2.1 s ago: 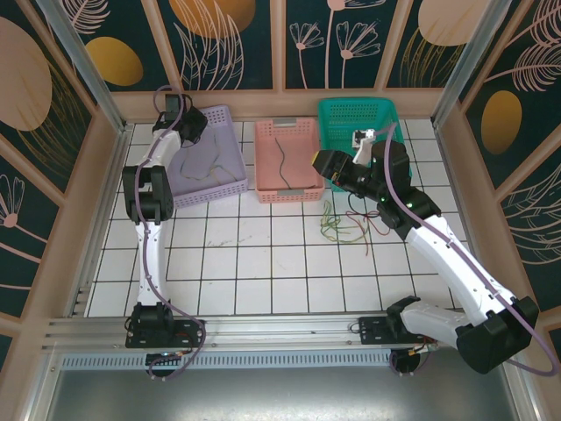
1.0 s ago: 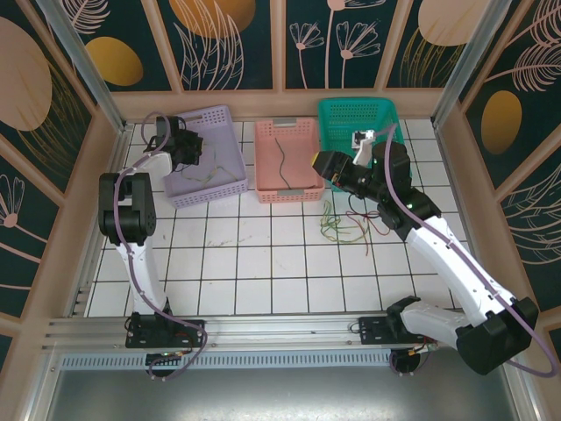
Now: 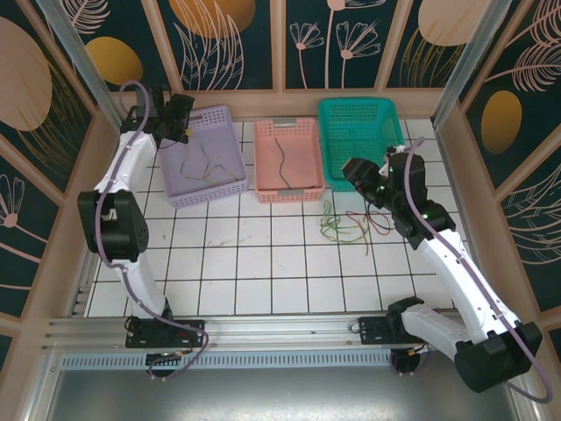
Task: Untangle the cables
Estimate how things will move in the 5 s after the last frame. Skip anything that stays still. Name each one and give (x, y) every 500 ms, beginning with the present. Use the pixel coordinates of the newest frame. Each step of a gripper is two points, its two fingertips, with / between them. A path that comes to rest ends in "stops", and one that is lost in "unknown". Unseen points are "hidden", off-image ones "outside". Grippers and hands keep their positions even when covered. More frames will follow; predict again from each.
red cable: (367, 228) (367, 228) (367, 228) (367, 228) (367, 228) (367, 228) (367, 226) (371, 204) (386, 156) (379, 135) (347, 147)
robot's left gripper: (188, 129)/(191, 106) (176, 131)/(182, 117) (270, 209)/(279, 204) (300, 215)/(304, 214) (307, 216)/(315, 214) (313, 217)/(324, 214) (320, 219)/(336, 217) (321, 220)/(322, 220) (310, 227)/(311, 227) (302, 207)/(319, 205) (329, 183)/(345, 182)
robot's right gripper: (346, 166)/(354, 175) (351, 203)/(360, 212) (338, 215)/(350, 222) (335, 215)/(343, 218) (366, 213)/(379, 221) (384, 228)/(396, 237) (389, 227)/(389, 227) (398, 209)/(399, 209) (409, 160)/(410, 160) (403, 140)/(403, 140) (371, 152)/(371, 152)

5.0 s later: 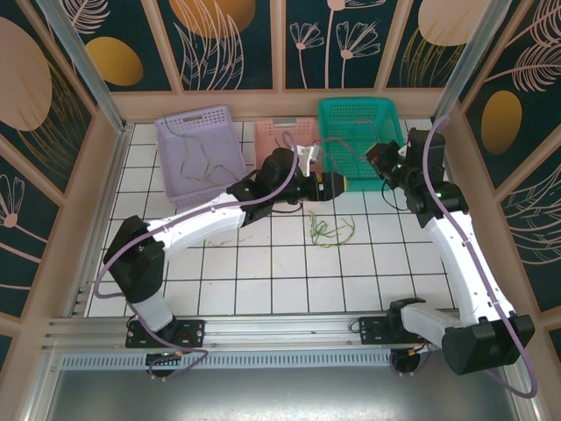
red cable: (347, 147) (345, 147) (352, 140) (359, 146) (357, 118) (377, 105) (361, 142) (359, 145) (357, 147) stops
robot's left gripper: (329, 183)/(345, 182) (337, 182)/(338, 182) (324, 213)/(325, 213) (342, 234)/(343, 234) (333, 225)/(346, 232) (296, 185)/(315, 188) (275, 202)/(294, 201) (282, 222)/(300, 219) (302, 224)/(313, 223) (304, 213)/(311, 212) (311, 215)/(311, 214)
robot's right gripper: (370, 152)/(371, 152) (368, 152)/(368, 153) (379, 119)/(379, 119) (371, 106)/(371, 106) (381, 91)/(382, 92) (402, 71)/(402, 72) (382, 117)/(383, 118) (375, 106)/(386, 116) (346, 195)/(354, 204) (338, 214)/(345, 222) (336, 216)/(343, 224)

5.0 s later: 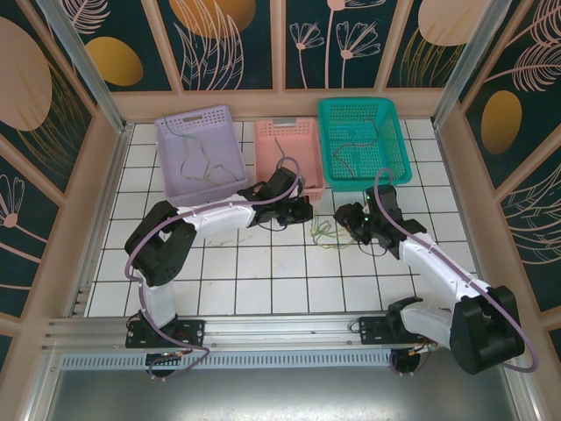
yellow-green cable: (332, 232) (334, 237) (332, 240) (332, 241) (334, 238) (324, 228) (313, 224) (311, 229) (311, 228) (310, 226) (307, 222)
robot's left gripper: (310, 215)/(311, 215) (313, 217)/(313, 217) (314, 221)/(314, 221) (313, 221)/(314, 221) (315, 214)/(316, 214) (302, 214)/(302, 214) (301, 208)/(302, 208) (296, 216)/(296, 217) (297, 215)/(297, 216) (297, 216)/(298, 217) (267, 220)/(268, 221)
robot's right gripper: (336, 216)/(343, 224) (326, 220)/(333, 225) (319, 217)/(326, 220) (319, 219)/(322, 221) (321, 219)/(328, 222) (329, 200)/(335, 208) (312, 202)/(316, 215) (308, 202)/(312, 213) (302, 211)/(303, 216) (310, 210)/(310, 211) (369, 196)/(369, 196)

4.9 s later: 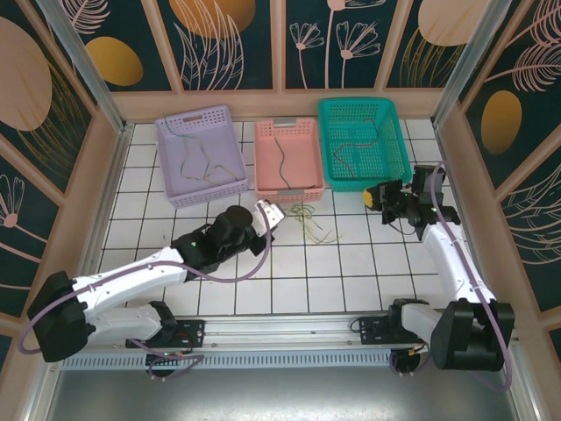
yellow-green cable: (308, 223) (303, 221) (309, 223) (309, 223) (311, 225) (310, 224) (325, 200) (333, 184) (317, 195) (314, 194) (311, 193)
robot's left gripper: (274, 219)/(275, 220) (266, 222)/(266, 222) (272, 221)/(273, 222) (273, 221)/(273, 222) (274, 222)/(274, 223) (273, 221)/(274, 222) (264, 233)/(265, 233) (289, 152)/(307, 145) (295, 183)/(305, 160) (287, 200)/(296, 178) (301, 185)/(301, 183)
robot's right gripper: (364, 195)/(364, 195) (320, 189)/(326, 201) (286, 207)/(293, 219) (302, 204)/(303, 204) (295, 202)/(300, 214) (317, 199)/(317, 200) (392, 155)/(392, 155) (336, 171)/(336, 171) (318, 176)/(318, 176) (319, 174)/(319, 174) (315, 177)/(315, 177)

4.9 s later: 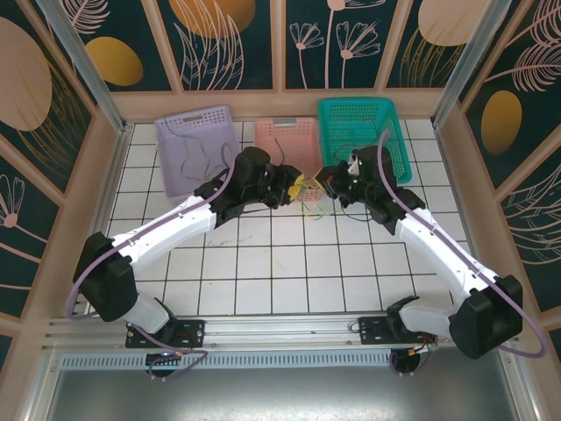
yellow-green cable: (311, 194) (308, 192) (303, 195) (308, 193) (312, 191) (316, 191) (286, 182) (248, 166) (255, 146) (209, 138) (207, 139)
robot's left gripper: (298, 187)/(301, 177) (298, 190)/(299, 189) (299, 191)/(300, 190) (298, 193)/(298, 193) (282, 200)/(283, 200) (269, 195)/(270, 194) (204, 202)/(205, 201) (222, 165)/(223, 165) (234, 143)/(235, 143) (182, 142)/(182, 142) (176, 142)/(176, 142)
robot's right gripper: (315, 177)/(315, 177) (315, 179)/(315, 179) (307, 179)/(310, 195) (315, 188)/(315, 188) (357, 185)/(357, 185) (383, 172)/(383, 172) (435, 158)/(435, 158) (343, 157)/(348, 166) (299, 177)/(310, 178) (224, 211)/(246, 200) (231, 195)/(231, 195)

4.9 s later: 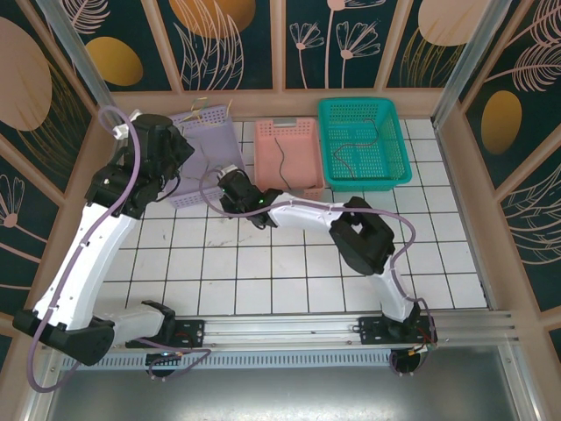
purple basket: (202, 156) (206, 157) (209, 164) (212, 172) (215, 179) (215, 179) (215, 179) (215, 179) (215, 179) (216, 173) (217, 162)
yellow-green cable: (202, 160) (205, 160) (208, 167) (210, 174) (211, 181) (211, 181) (211, 181) (211, 181) (211, 181) (214, 174) (218, 164)
yellow-green cable: (206, 138) (212, 142) (221, 150) (230, 158) (239, 179) (248, 230) (253, 248) (250, 253) (250, 253) (264, 256) (288, 261)
robot's left gripper: (176, 142)/(177, 141) (180, 147)/(181, 146) (197, 182)/(198, 181) (200, 217)/(200, 216) (219, 196)/(219, 195) (226, 254)/(226, 253) (224, 261)/(230, 256) (206, 242)/(220, 227) (207, 240)/(213, 219) (201, 207)/(201, 206) (193, 196)/(194, 196)
robot's right gripper: (230, 197)/(233, 196) (237, 193)/(237, 193) (267, 220)/(267, 220) (267, 222)/(268, 222) (279, 211)/(280, 211) (278, 205)/(279, 205) (280, 206)/(280, 206) (277, 208)/(278, 208) (278, 205)/(278, 205) (292, 207)/(292, 207) (321, 216)/(321, 216)

